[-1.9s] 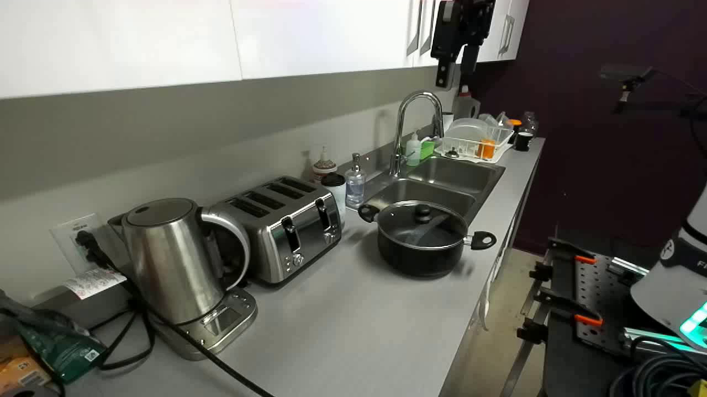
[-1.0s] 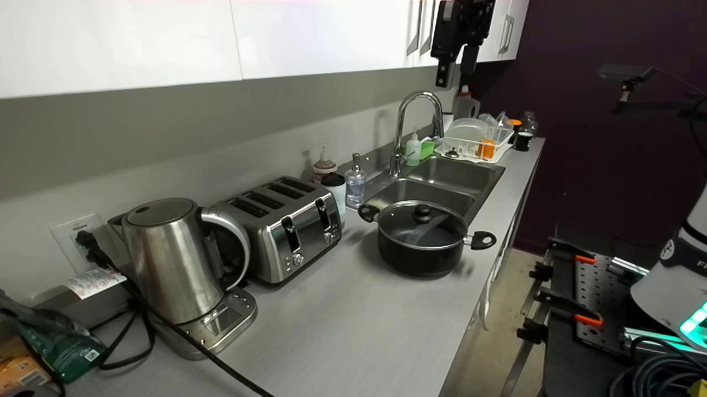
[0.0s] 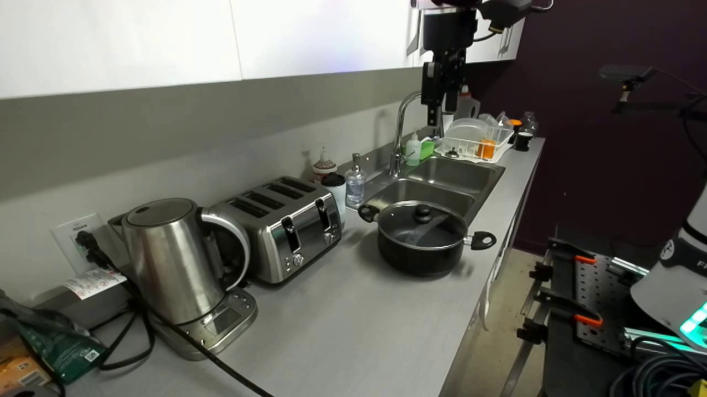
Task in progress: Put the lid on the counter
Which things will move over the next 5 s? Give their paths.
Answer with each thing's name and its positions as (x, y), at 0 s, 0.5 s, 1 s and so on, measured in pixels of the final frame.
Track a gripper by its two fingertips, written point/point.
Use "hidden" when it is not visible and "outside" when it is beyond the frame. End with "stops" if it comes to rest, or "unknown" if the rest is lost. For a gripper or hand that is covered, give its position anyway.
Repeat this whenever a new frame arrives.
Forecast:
gripper: (449, 110)/(433, 126) (448, 131)/(436, 146) (450, 154)/(443, 171) (443, 174)/(440, 193) (435, 191)/(435, 210) (425, 197)/(426, 214) (411, 197)/(410, 213) (410, 201)/(410, 216) (416, 205)/(416, 221) stops

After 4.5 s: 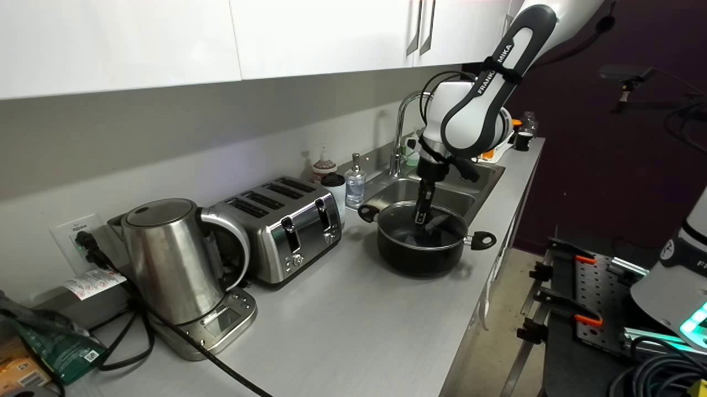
glass pot lid with black knob: (422, 225) (422, 222) (422, 219) (421, 216) (416, 213) (406, 226) (400, 244) (397, 271) (395, 295) (389, 316) (377, 326)
gripper: (418, 208)/(418, 222) (416, 209)/(416, 217) (417, 208)/(417, 216) (417, 196)/(417, 205) (410, 193)/(412, 203) (396, 202)/(401, 214) (388, 221)/(399, 235) (382, 249)/(397, 264) (381, 276)/(396, 290) (377, 298)/(393, 310) (365, 306)/(381, 318)

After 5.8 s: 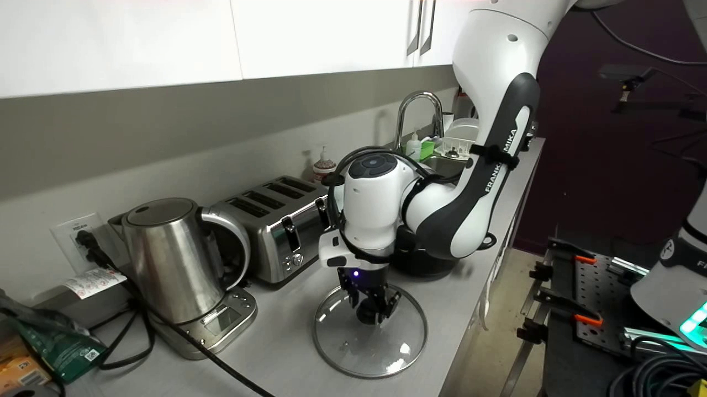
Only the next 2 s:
gripper: (355, 305)/(376, 319) (348, 301)/(381, 322) (364, 307)/(404, 326) (389, 297)/(432, 318) (415, 286)/(459, 308)

